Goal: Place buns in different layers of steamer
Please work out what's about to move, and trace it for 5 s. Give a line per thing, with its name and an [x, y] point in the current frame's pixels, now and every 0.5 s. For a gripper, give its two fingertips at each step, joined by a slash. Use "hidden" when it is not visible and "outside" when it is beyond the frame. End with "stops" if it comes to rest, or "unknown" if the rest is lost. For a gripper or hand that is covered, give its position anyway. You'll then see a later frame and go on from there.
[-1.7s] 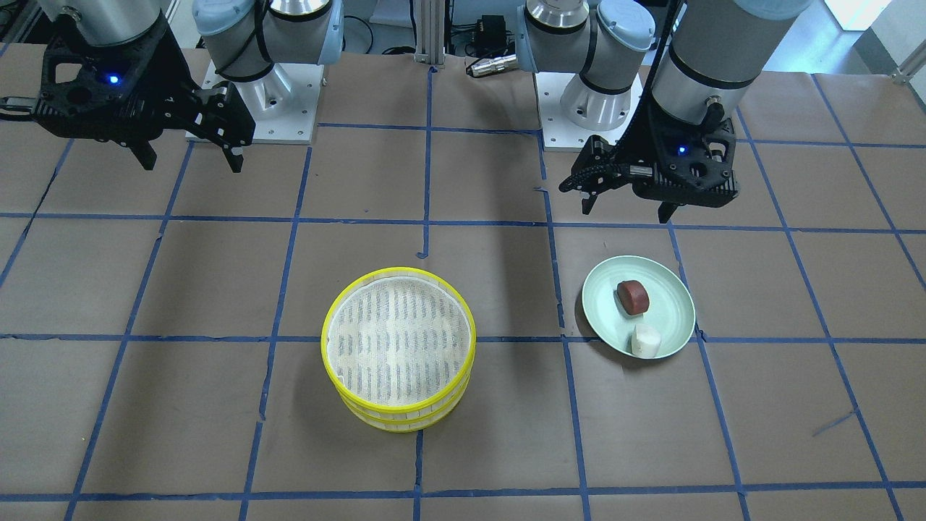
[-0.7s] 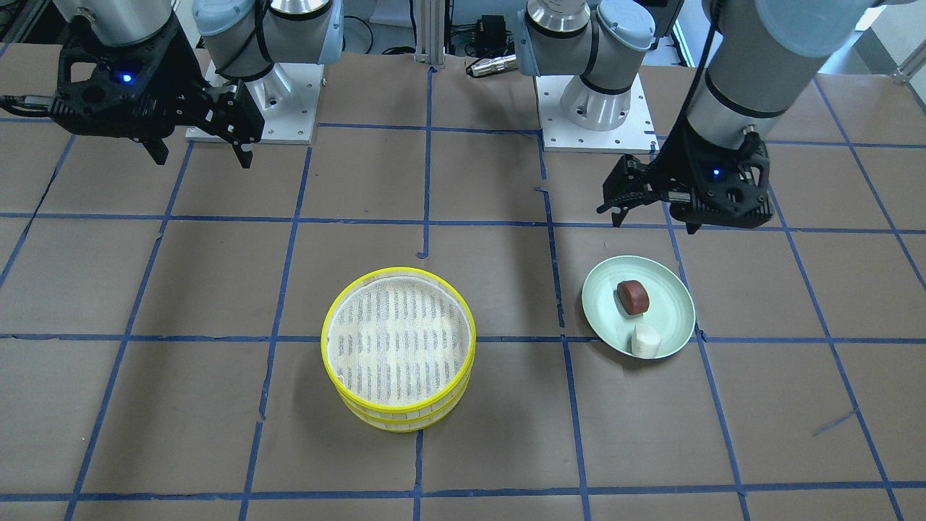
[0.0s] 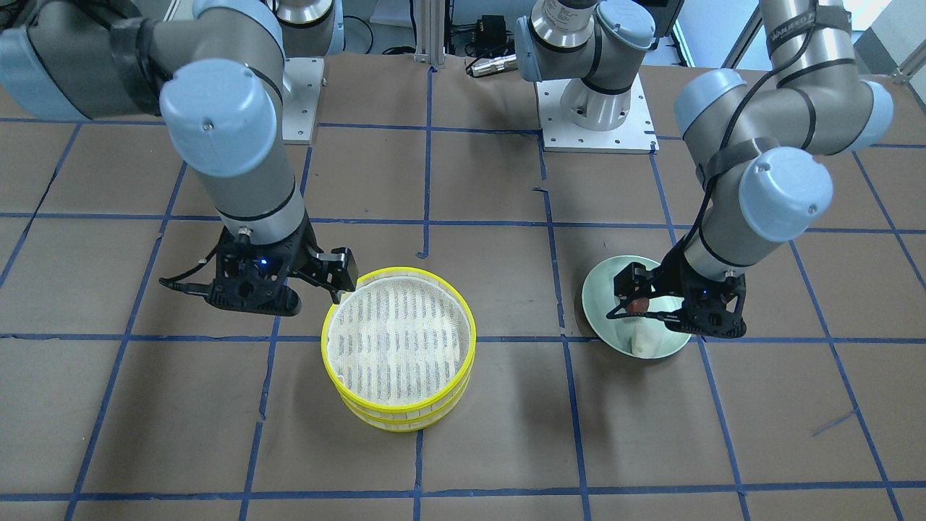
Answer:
yellow steamer layer: [398, 344] [398, 344] [397, 345] [385, 336] [359, 314] [261, 309] [221, 299] [252, 299] [312, 302] [372, 305] [384, 316]
white bun: [644, 342] hidden hidden hidden hidden hidden hidden hidden hidden [453, 342] hidden
robot's left gripper: [680, 310]/[624, 303] [675, 348]/[622, 343] [669, 356]/[626, 352] [653, 357]/[646, 356] [653, 355]/[646, 355] [600, 356]/[593, 356] [453, 357]/[448, 358] [433, 353]/[400, 359] [550, 367]/[490, 366] [634, 313]/[579, 310] [671, 304]/[621, 302]
robot's right gripper: [333, 295]/[268, 289] [348, 334]/[293, 328] [341, 339]/[308, 335] [325, 333]/[320, 332] [287, 300]/[281, 299] [163, 297]/[157, 296] [135, 290]/[129, 289] [135, 290]/[128, 289] [173, 288]/[167, 287] [295, 289]/[290, 288] [323, 312]/[318, 311]

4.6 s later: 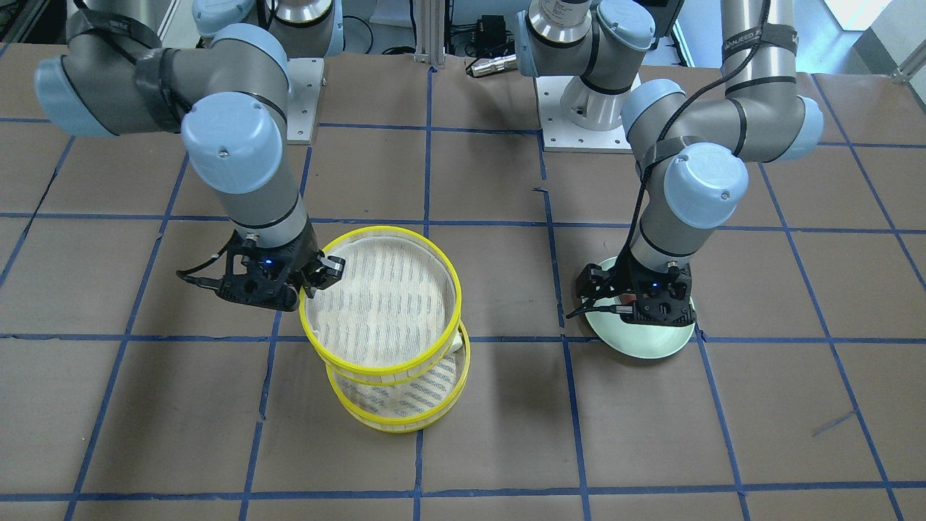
yellow steamer layer: [380, 305] [385, 318] [390, 331] [394, 342] [396, 342] [400, 339] [399, 339] [396, 340] stops
brown bun: [632, 297] [637, 300] [641, 303] [645, 305] hidden [638, 259] [630, 256] [622, 253] [622, 254] [621, 255] [610, 260]
robot's left gripper: [644, 309]/[589, 306] [670, 304]/[621, 303] [657, 306]/[619, 304] [653, 312]/[646, 312] [678, 279]/[672, 278] [648, 269]/[642, 268] [633, 262]/[628, 261] stops
robot's right gripper: [307, 292]/[301, 291] [322, 314]/[316, 313] [321, 324]/[316, 323] [322, 328]/[316, 327] [323, 329]/[317, 328] [330, 327]/[325, 327] [328, 327]/[323, 326] [327, 328]/[321, 327] [325, 329]/[318, 328] [325, 333]/[317, 332] [330, 336]/[309, 333]

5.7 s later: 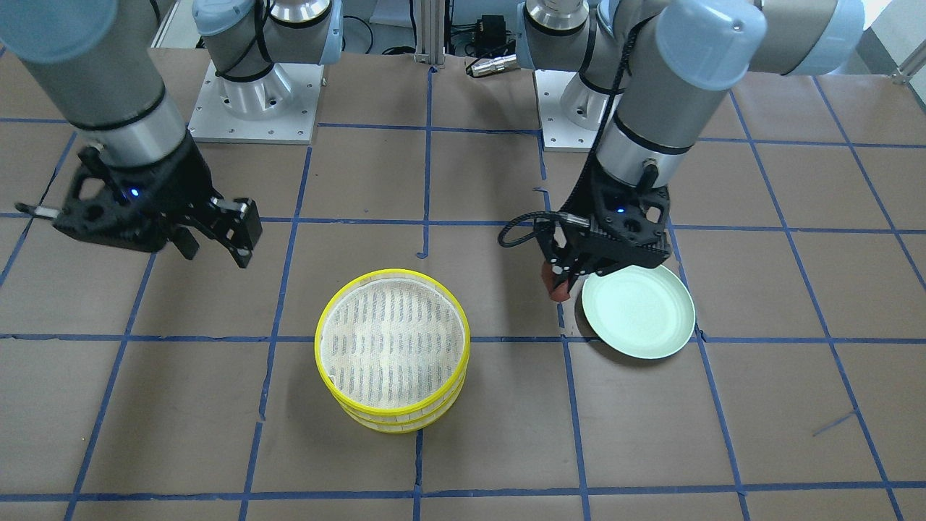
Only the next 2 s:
brown bun: [556, 281] [465, 315] [402, 342] [407, 351] [412, 359]
robot's left gripper: [565, 288]/[560, 286] [439, 332]/[434, 331] [411, 339]/[382, 335] [451, 337]/[385, 322] [600, 308]/[532, 290]
robot's right gripper: [249, 269]/[201, 261] [223, 154]/[155, 152] [236, 170]/[157, 171] [232, 176]/[153, 177] [232, 168]/[154, 166]

